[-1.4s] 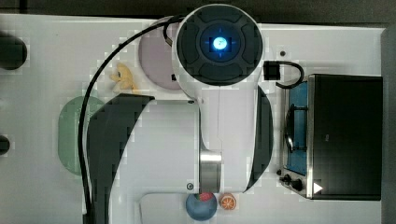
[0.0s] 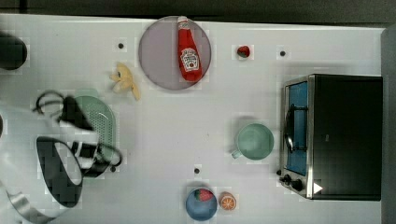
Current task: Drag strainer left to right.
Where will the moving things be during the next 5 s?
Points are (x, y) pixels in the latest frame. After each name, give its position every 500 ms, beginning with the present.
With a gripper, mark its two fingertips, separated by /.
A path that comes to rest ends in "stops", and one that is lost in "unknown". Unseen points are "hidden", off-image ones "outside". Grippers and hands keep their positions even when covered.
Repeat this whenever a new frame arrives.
green oval strainer: (87, 134) (87, 134) (87, 134) (96, 133) (117, 131) (147, 132) (181, 132) (207, 132) (220, 134) stops
gripper: (99, 163)/(83, 135) (77, 165)/(71, 138) (95, 144)/(93, 118) (119, 147)/(119, 123) (134, 140)/(136, 115) (164, 148)/(167, 123) (197, 146)/(200, 122) (220, 146)/(223, 123) (233, 147)/(235, 122) (224, 151)/(217, 125) (243, 130)/(219, 97)

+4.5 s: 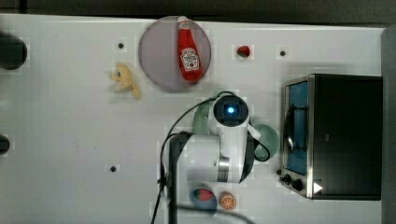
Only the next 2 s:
gripper: (224, 151)/(218, 125) (242, 130)/(218, 97) (262, 161)/(230, 123) (255, 154)/(224, 120) (247, 155)/(215, 123)

